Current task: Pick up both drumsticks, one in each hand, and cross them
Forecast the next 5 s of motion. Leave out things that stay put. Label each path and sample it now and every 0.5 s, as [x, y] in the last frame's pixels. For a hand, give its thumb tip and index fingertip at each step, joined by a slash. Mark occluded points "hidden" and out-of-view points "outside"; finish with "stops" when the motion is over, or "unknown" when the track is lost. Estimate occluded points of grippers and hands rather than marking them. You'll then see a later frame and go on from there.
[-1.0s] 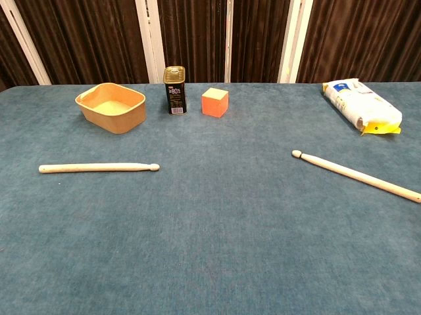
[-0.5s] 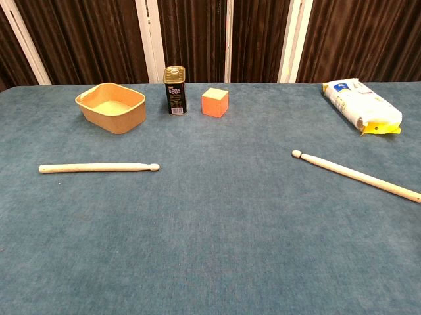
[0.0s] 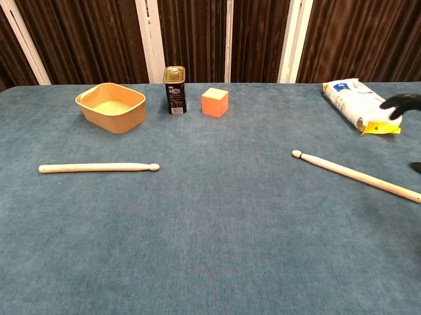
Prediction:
wooden drumstick: [358, 176] [358, 176] [358, 176] [358, 176] [358, 176] [360, 178] [360, 180] [354, 171] [343, 145] [344, 131] [348, 131]
right robot hand: [411, 165]/[381, 107] [350, 188]/[331, 152] [355, 179]/[344, 156] [371, 186]/[361, 164] [379, 192]/[370, 171] [379, 195]/[374, 179] [377, 195]/[375, 181] [371, 186]/[369, 172] [361, 163]/[360, 148] [363, 149]/[362, 135] [367, 148]/[366, 134]

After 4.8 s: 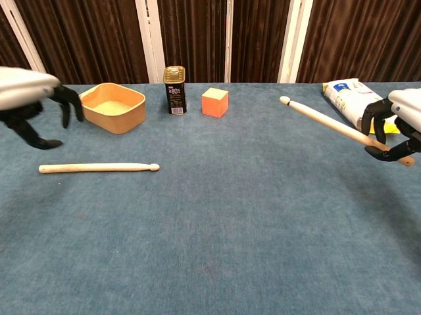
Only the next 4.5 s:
wooden drumstick: [347, 131] [350, 131] [350, 132] [351, 133] [352, 133] [352, 130] [340, 115] [306, 70] [284, 37] [288, 53]
wooden drumstick: [99, 167] [99, 167] [99, 167] [99, 167] [97, 170] [102, 155] [130, 116] [193, 76] [236, 46] [230, 29]
left robot hand: [60, 143]/[81, 119] [86, 160]/[99, 143] [72, 167]/[84, 152] [74, 175]/[83, 163] [80, 177]/[86, 166] [89, 166]/[91, 155] [115, 130]/[117, 117] [174, 96]/[174, 80] [209, 75]/[210, 56] [204, 62]/[204, 41]
right robot hand: [366, 148]/[365, 134] [368, 148]/[367, 134] [368, 150]/[368, 135] [370, 150]/[368, 136] [371, 150]/[369, 136] [370, 148]/[370, 134] [359, 133]/[359, 119] [328, 93]/[330, 79] [306, 60]/[307, 45] [311, 76]/[312, 60]

